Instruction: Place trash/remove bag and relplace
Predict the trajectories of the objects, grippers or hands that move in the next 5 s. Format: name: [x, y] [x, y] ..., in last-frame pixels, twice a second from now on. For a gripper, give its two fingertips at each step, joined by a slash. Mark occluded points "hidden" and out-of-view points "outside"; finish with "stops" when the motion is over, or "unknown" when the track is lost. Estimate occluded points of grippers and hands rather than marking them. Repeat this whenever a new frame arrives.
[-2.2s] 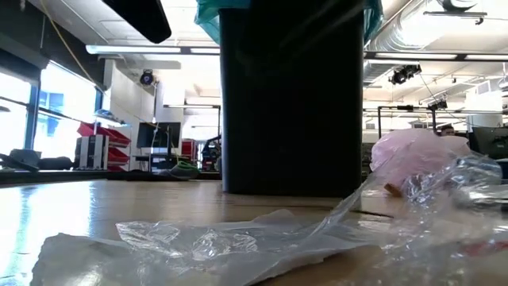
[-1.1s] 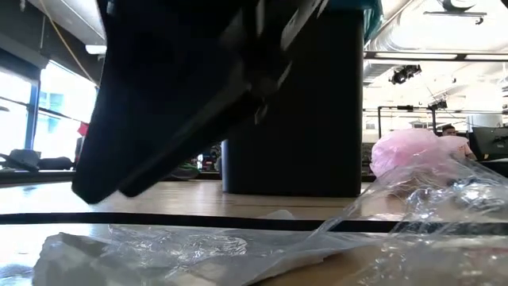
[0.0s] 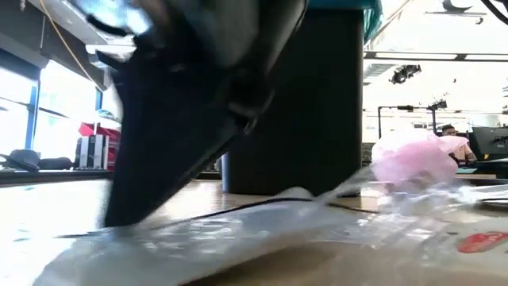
black plastic strip: [234, 210] [234, 213] [234, 216] [234, 216] [234, 214] [222, 217] hidden hidden hidden hidden hidden
clear crinkled plastic wrap: [345, 222] [339, 225] stops
right gripper: [113, 227]/[125, 223] [82, 180]/[118, 180] [55, 144]/[111, 147] [47, 184]/[110, 176] [41, 251]/[99, 226] [57, 241]/[73, 235] [103, 180]/[117, 178] [131, 144]/[143, 143] outside outside outside

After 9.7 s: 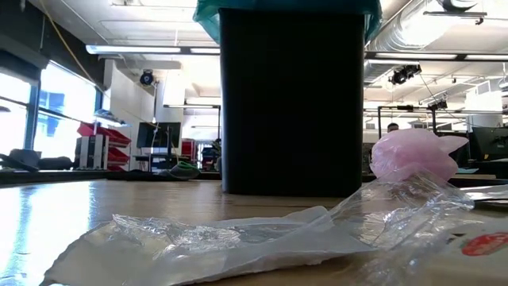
clear crinkled plastic wrap: [335, 224] [335, 224] [335, 224] [335, 224] [335, 224] [335, 224] [344, 232] [349, 221] hidden hidden [337, 28]
white glossy wrapper: [202, 249] [202, 249] [202, 249] [202, 249] [202, 249] [202, 249] [200, 249] [184, 247] [156, 241] [126, 234] [107, 230]
right gripper: outside outside outside outside [504, 155]/[464, 149] [412, 88]/[388, 110] [386, 173]/[358, 174] [396, 255]/[372, 238] outside outside outside

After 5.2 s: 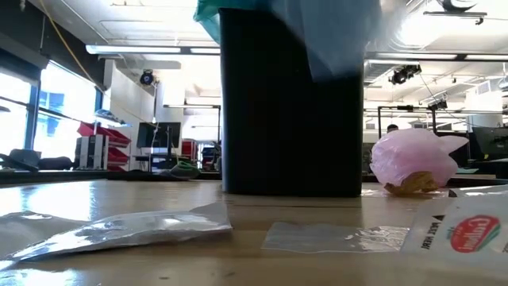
clear crinkled plastic wrap: [337, 28] [290, 127] [302, 218] [302, 218] [297, 223] [290, 229] hidden hidden hidden hidden hidden
small translucent plastic film: [337, 40] [324, 159] [310, 208] stops
right gripper: outside [324, 49]/[337, 49] [324, 60]/[337, 62] [334, 110]/[349, 119] [326, 167]/[351, 167] [321, 207]/[353, 197] outside outside outside outside outside

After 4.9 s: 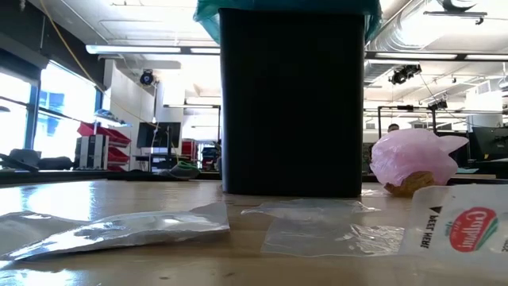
white glossy wrapper: [107, 230] [107, 230] [107, 230] [107, 230] [107, 230] [107, 230] [107, 230] [112, 230] [117, 229] [123, 228] [127, 220]
left gripper: outside [240, 16]/[245, 10] [238, 15]/[244, 9] [224, 43]/[232, 39] [165, 226]/[206, 198] [113, 195]/[161, 173] [0, 171]/[37, 147] [0, 202]/[48, 163] [0, 233]/[59, 179] [2, 254]/[71, 191] [22, 242]/[91, 191]
right gripper: outside outside outside outside outside outside outside outside outside [256, 145]/[297, 178] [248, 184]/[268, 198]

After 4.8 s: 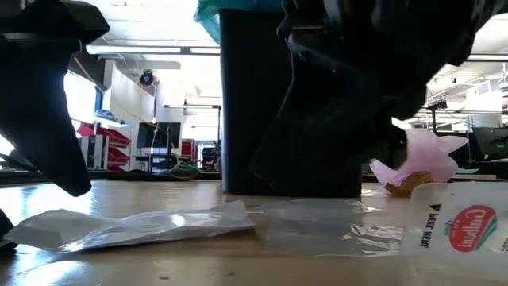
white glossy wrapper: [129, 226] [124, 211] [139, 189] [148, 178] [194, 89] hidden hidden hidden hidden hidden hidden
small translucent plastic film: [310, 210] [311, 209] [311, 209] [311, 209] [311, 209] [311, 209] [311, 209] [311, 209] [311, 209] [311, 209] [304, 196]
left gripper: [8, 242]/[81, 191] [42, 240]/[106, 191] [99, 237]/[121, 223] [121, 220]/[134, 211] [163, 95]/[175, 83] outside outside outside outside outside outside
right gripper: [257, 168]/[282, 187] [235, 207]/[247, 215] [227, 212]/[239, 218] [227, 214]/[239, 220] [278, 99]/[292, 107] outside outside outside outside [405, 93]/[398, 121] [363, 146]/[363, 163]

